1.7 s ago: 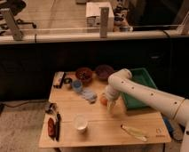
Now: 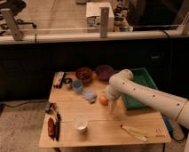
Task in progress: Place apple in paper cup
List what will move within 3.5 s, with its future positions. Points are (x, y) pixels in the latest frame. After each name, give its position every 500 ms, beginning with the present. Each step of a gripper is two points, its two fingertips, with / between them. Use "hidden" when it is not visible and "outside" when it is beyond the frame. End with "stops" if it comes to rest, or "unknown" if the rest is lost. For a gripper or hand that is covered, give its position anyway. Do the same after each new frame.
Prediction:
red-yellow apple: (104, 100) (105, 100) (105, 101) (105, 101) (106, 102) (106, 102) stops
robot's right gripper: (111, 110)/(103, 93) (112, 108)/(104, 91) (111, 107)/(102, 91) (108, 106)/(101, 96) (105, 102)/(104, 101) (106, 105)/(103, 99) (107, 106)/(103, 99) (108, 106)/(104, 99)

